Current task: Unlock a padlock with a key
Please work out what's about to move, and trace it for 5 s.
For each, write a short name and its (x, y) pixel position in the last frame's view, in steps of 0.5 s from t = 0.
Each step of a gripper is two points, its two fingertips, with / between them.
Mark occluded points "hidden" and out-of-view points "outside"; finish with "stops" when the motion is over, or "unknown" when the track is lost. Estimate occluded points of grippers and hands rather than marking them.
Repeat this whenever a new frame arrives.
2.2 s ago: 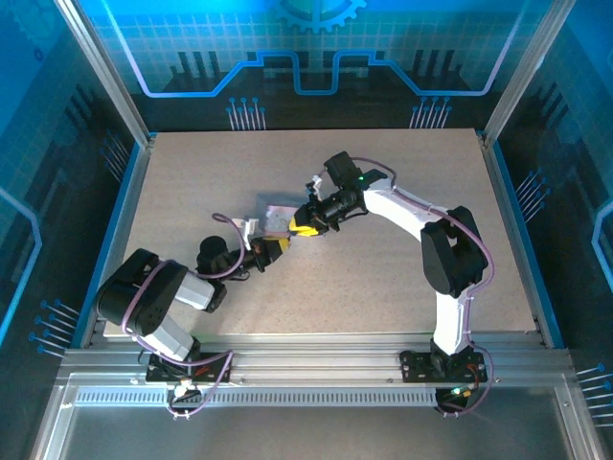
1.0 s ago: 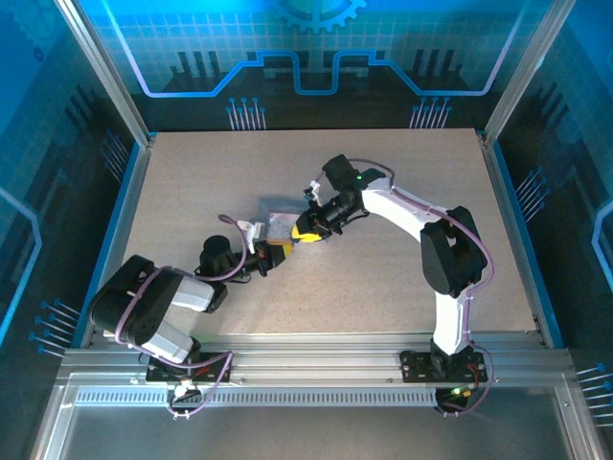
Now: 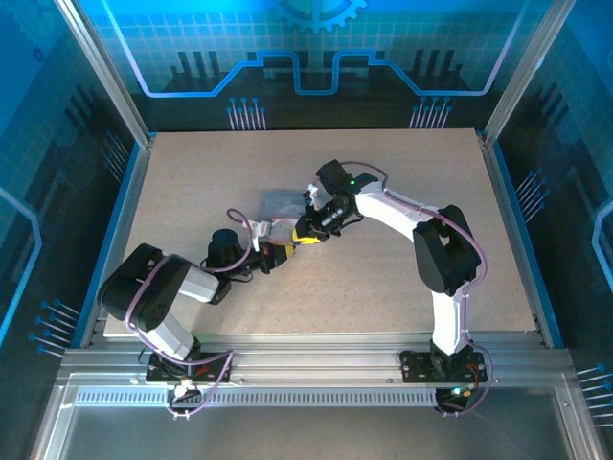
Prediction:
pale blue cartoon tin box: (292, 217) (294, 219) (298, 218) (298, 217) (298, 215) (299, 213) (301, 211) (302, 209) (304, 203) stops
small blue padlock: (297, 242) (296, 244) (300, 243) (301, 242) (299, 240) (300, 238) (301, 237) (301, 234) (301, 228) stops
small metal key: (293, 247) (292, 249) (296, 249) (297, 247) (296, 245) (296, 243) (297, 241) (296, 238) (297, 233) stops
robot's left gripper: (289, 245)/(289, 245) (287, 248)/(288, 248) (278, 247)/(284, 248) (283, 245)/(289, 247) (281, 251)/(287, 254) (285, 239)/(291, 242) (289, 239)/(295, 241) (283, 238)/(289, 241) (283, 228)/(290, 230) (287, 235)/(293, 235) (287, 229)/(294, 229)
robot's right gripper: (298, 240)/(301, 241) (297, 241)/(301, 242) (301, 240)/(304, 242) (302, 238)/(305, 240) (300, 236)/(303, 238) (301, 235)/(304, 237) (303, 234)/(306, 235) (302, 231)/(305, 233) (304, 225)/(306, 228) stops

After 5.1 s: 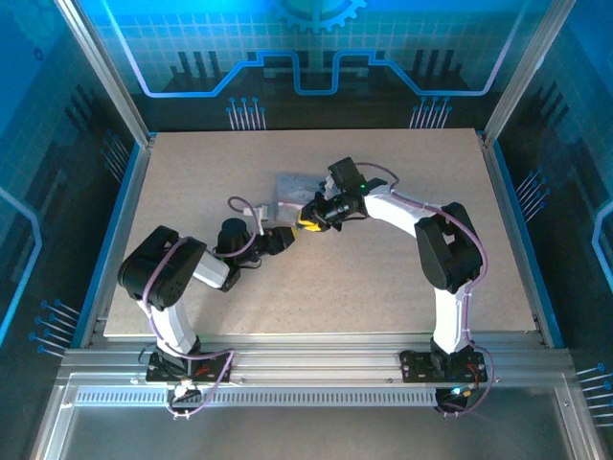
pale blue cartoon tin box: (304, 200) (303, 201) (303, 202) (304, 205) (303, 212) (300, 213) stops
small blue padlock: (300, 226) (300, 226) (301, 229) (304, 233) (305, 242) (298, 241) (296, 242) stops
small metal key: (295, 230) (295, 231) (297, 234) (301, 239) (301, 248) (294, 249) stops
robot's left gripper: (288, 229)/(294, 229) (292, 226)/(295, 227) (296, 230)/(296, 230) (297, 236)/(297, 236) (299, 247)/(299, 247) (292, 247)/(292, 247) (291, 247)/(291, 247) (292, 247)/(292, 247) (292, 247)/(292, 247) (291, 247)/(291, 247) (291, 254)/(291, 254)
robot's right gripper: (301, 223)/(304, 225) (300, 223)/(303, 225) (302, 225)/(305, 227) (304, 229)/(307, 232) (298, 228)/(310, 238) (307, 234)/(320, 242) (295, 239)/(307, 248) (290, 234)/(301, 242) (287, 235)/(298, 243) (295, 240)/(298, 242) (296, 246)/(299, 248)

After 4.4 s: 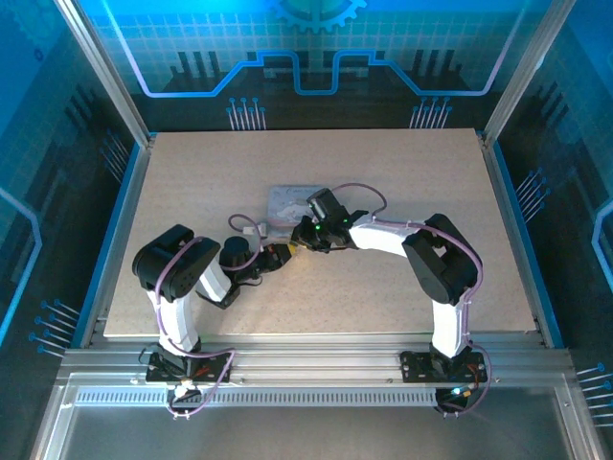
pale blue cartoon tin box: (296, 212) (297, 213) (297, 215) (298, 217) (297, 217) (296, 217) (295, 218) (295, 218) (297, 218) (302, 218) (314, 218)
small blue padlock: (294, 242) (294, 244) (294, 246) (294, 247) (293, 247) (292, 248) (292, 248) (291, 249) (293, 250) (307, 252) (325, 254)
small metal key: (291, 249) (291, 251) (290, 252) (289, 254) (289, 255) (288, 255) (288, 255) (288, 256) (290, 256) (302, 258) (319, 261)
robot's right gripper: (295, 240)/(298, 241) (296, 245)/(299, 247) (298, 247)/(301, 249) (303, 244)/(317, 253) (312, 242)/(325, 252) (287, 240)/(301, 249) (288, 248)/(300, 255) (293, 251)/(298, 253) (295, 251)/(298, 254) (308, 254)/(311, 255) (332, 252)/(333, 253)

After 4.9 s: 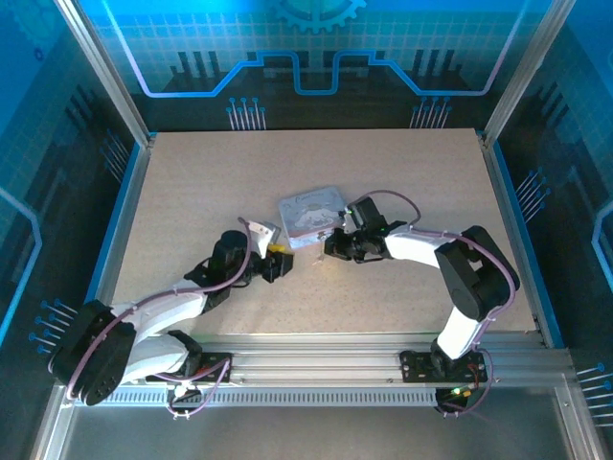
small blue padlock: (324, 254) (332, 253) (337, 253) (346, 249) (347, 249) (341, 261) (346, 268) (351, 256) stops
small metal key: (318, 261) (325, 260) (329, 259) (340, 254) (344, 255) (340, 270) (346, 277) (352, 265) stops
robot's left gripper: (281, 247)/(291, 253) (293, 221)/(301, 224) (297, 226)/(304, 228) (292, 230)/(299, 233) (278, 229)/(287, 232) (266, 238)/(275, 240) (261, 246)/(271, 248) (255, 242)/(268, 245) (222, 217)/(255, 224) (208, 209)/(241, 213) (203, 222)/(236, 225)
robot's right gripper: (326, 251)/(327, 251) (334, 254)/(335, 254) (339, 248)/(340, 249) (348, 251)/(349, 252) (359, 236)/(359, 237) (332, 271)/(332, 271) (347, 271)/(348, 271) (355, 256)/(369, 259) (383, 216)/(405, 217) (398, 225)/(431, 227) (402, 220)/(435, 221)

